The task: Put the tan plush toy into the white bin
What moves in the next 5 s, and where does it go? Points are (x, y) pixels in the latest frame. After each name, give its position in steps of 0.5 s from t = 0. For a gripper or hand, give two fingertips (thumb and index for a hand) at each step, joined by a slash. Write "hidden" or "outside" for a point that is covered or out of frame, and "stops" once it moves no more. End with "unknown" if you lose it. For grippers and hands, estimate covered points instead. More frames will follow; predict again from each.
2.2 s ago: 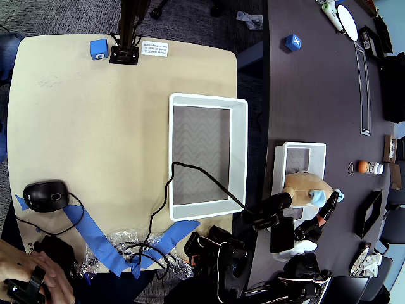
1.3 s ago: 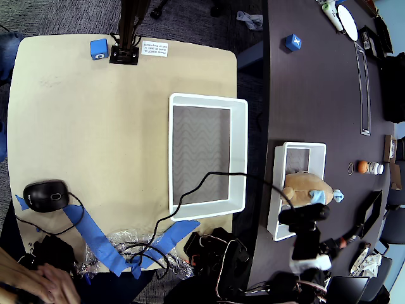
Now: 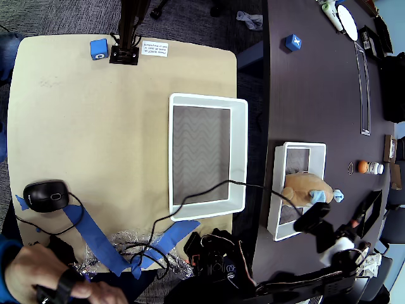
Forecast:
tan plush toy: (309, 190) (309, 190) (309, 190) (308, 189) (308, 189) (308, 189) (315, 191) (325, 192) (309, 186) (257, 168) (241, 162)
black robot gripper: (371, 197)/(325, 204) (359, 185)/(318, 195) (347, 175)/(310, 189) (337, 176)/(304, 192) (328, 176)/(297, 195) (314, 182)/(299, 193) (321, 187)/(308, 195) (334, 191)/(320, 198) (324, 187)/(306, 195) (278, 171)/(254, 185) (258, 164)/(236, 177)
human hand on the left: (44, 300)/(92, 290) (58, 274)/(103, 250) (70, 253)/(112, 218) (74, 250)/(116, 217) (77, 247)/(121, 216) (76, 248)/(119, 230) (55, 259)/(93, 245) (28, 273)/(61, 260) (13, 282)/(41, 269) outside outside
human hand on the right: (92, 303)/(82, 285) (105, 284)/(93, 260) (117, 270)/(103, 240) (119, 274)/(109, 243) (120, 279)/(115, 246) (122, 281)/(116, 248) (95, 287)/(86, 254) (60, 294)/(49, 261) (28, 289)/(19, 257) (1, 269)/(0, 237) (1, 251)/(0, 219)

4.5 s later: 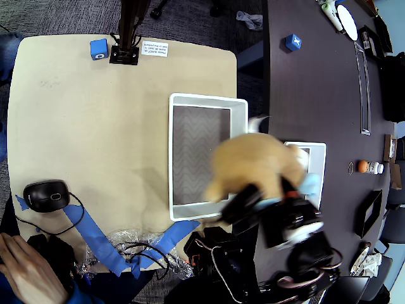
tan plush toy: (257, 168) (241, 162) (225, 157) (212, 152) stops
black robot gripper: (278, 171)/(254, 185) (258, 164)/(236, 177) (238, 157)/(217, 169) (223, 149)/(202, 163) (228, 143)/(201, 164) (240, 138)/(205, 168) (280, 143)/(229, 180) (322, 170)/(274, 191) (333, 192)/(287, 203) (339, 216)/(293, 221) (341, 220)/(295, 224)
human hand on the left: outside outside outside outside outside outside outside (3, 288)/(22, 266) (7, 277)/(30, 269) (8, 271)/(35, 272) (8, 270)/(35, 271)
human hand on the right: (1, 269)/(0, 237) (1, 251)/(0, 219) (1, 234)/(1, 202) (1, 223)/(1, 190) (1, 234)/(2, 201) (1, 248)/(2, 214) (3, 270)/(0, 234) (18, 283)/(13, 246) (28, 286)/(24, 251) stops

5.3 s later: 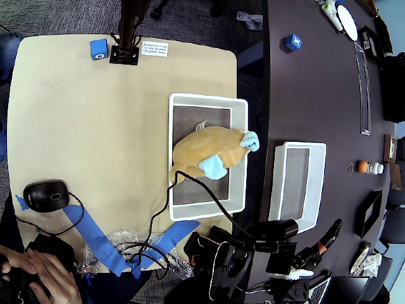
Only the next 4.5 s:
human hand on the left: (8, 269)/(35, 271) (8, 269)/(35, 271) (8, 269)/(35, 271) (8, 271)/(35, 271) (8, 277)/(35, 271) stops

